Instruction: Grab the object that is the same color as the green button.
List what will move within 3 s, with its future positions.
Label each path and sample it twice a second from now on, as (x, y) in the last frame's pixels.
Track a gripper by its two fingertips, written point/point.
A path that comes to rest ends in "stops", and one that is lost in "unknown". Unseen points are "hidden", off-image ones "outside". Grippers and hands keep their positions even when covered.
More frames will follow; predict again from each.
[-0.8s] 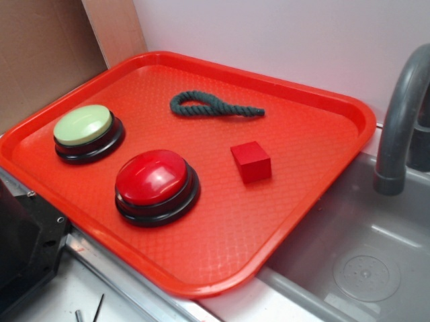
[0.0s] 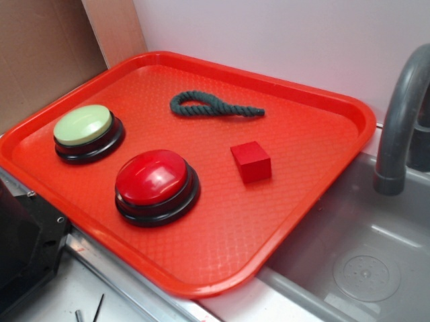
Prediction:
dark green rope: (210, 106) (210, 106) (210, 106) (210, 105) (212, 100) (215, 96) (218, 65)
robot's right gripper: (16, 23)/(63, 18) (90, 49)/(147, 28) (164, 98)/(209, 75) (193, 128)/(233, 109) (209, 131)/(235, 118) (205, 124)/(223, 119) (178, 52)/(198, 50)

